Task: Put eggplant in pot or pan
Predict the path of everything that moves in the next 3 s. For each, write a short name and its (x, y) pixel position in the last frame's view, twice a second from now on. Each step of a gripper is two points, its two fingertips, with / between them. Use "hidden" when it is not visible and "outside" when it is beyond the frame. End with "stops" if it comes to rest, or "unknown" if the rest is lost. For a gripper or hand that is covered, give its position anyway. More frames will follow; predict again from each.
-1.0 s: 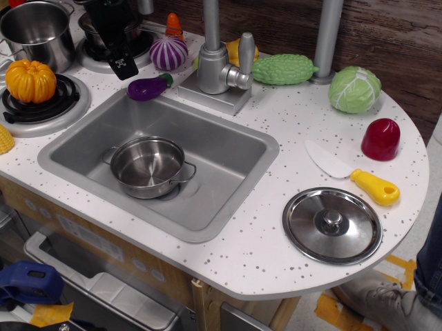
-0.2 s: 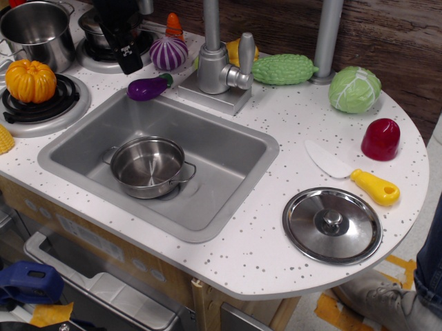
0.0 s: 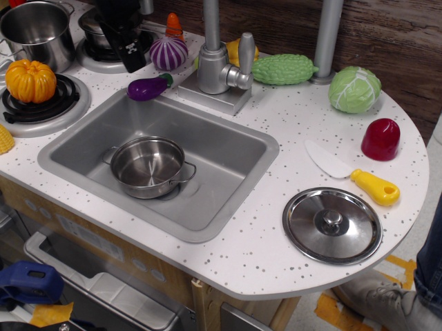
purple toy eggplant: (148, 88) (148, 88) (148, 88) (151, 88) (156, 87) (145, 89) (114, 81)
black robot gripper: (137, 70)/(122, 54) (146, 77)/(128, 61) (157, 90)/(136, 74) (162, 97)/(143, 81) (162, 97)/(150, 85) (152, 99)/(140, 87) (125, 92)/(112, 79)

